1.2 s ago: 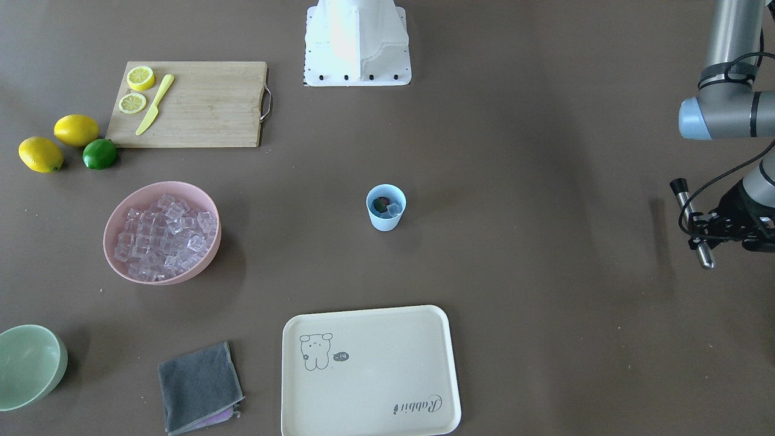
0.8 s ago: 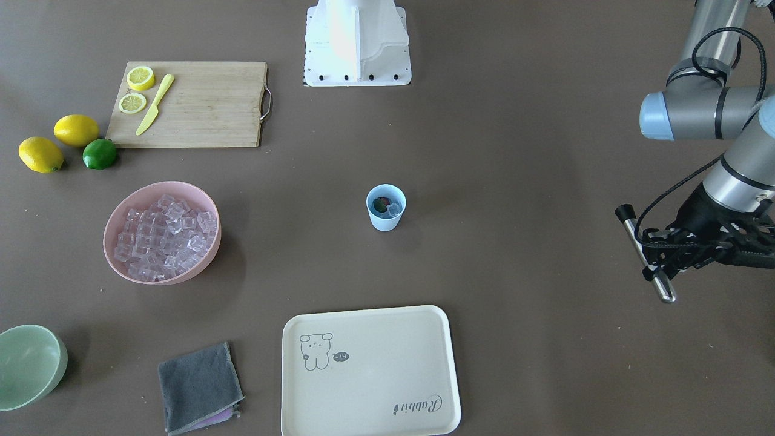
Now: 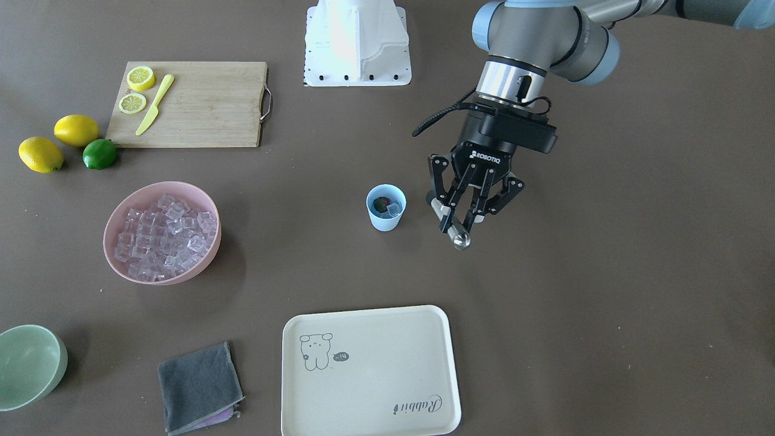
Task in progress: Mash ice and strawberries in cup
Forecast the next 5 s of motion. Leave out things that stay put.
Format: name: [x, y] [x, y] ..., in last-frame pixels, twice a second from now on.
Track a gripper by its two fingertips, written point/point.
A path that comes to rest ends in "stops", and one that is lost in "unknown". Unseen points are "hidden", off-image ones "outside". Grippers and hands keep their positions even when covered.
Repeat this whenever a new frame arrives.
steel muddler with black tip: [447, 220] [432, 212] [416, 204] [401, 196] [392, 195] [387, 195] [384, 194] [382, 194] [383, 197] [385, 201] [403, 219]
robot's left gripper: [460, 237]/[443, 233] [456, 224]/[437, 220] [426, 203]/[408, 199] [414, 199]/[397, 195] [401, 194]/[385, 190] [398, 200]/[383, 197] [383, 187]/[366, 182] [387, 193]/[370, 188] [391, 198]/[375, 194] [392, 206]/[376, 203] [409, 232]/[390, 226]

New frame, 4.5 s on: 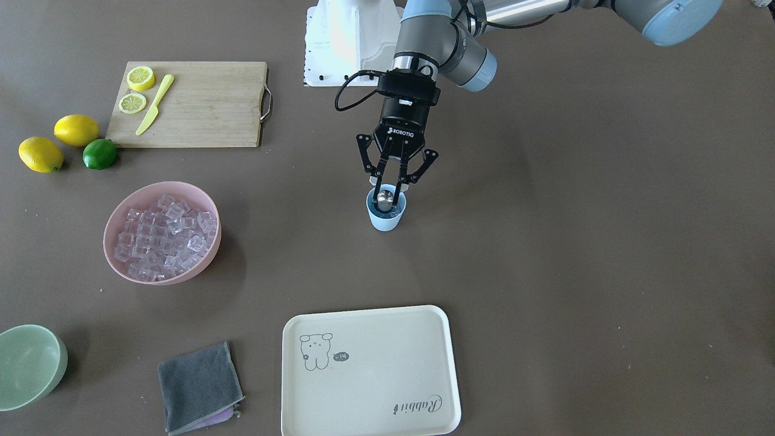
steel muddler with black tip: [385, 201] [403, 219] [514, 218] [635, 216] [699, 216] [694, 219] stops
robot's left gripper: [392, 206]/[376, 203] [409, 232]/[390, 226] [547, 275]/[530, 271] [689, 259]/[675, 258] [729, 228]/[717, 228] [730, 228]/[717, 229] [745, 229]/[707, 228] outside/[761, 234] outside outside outside

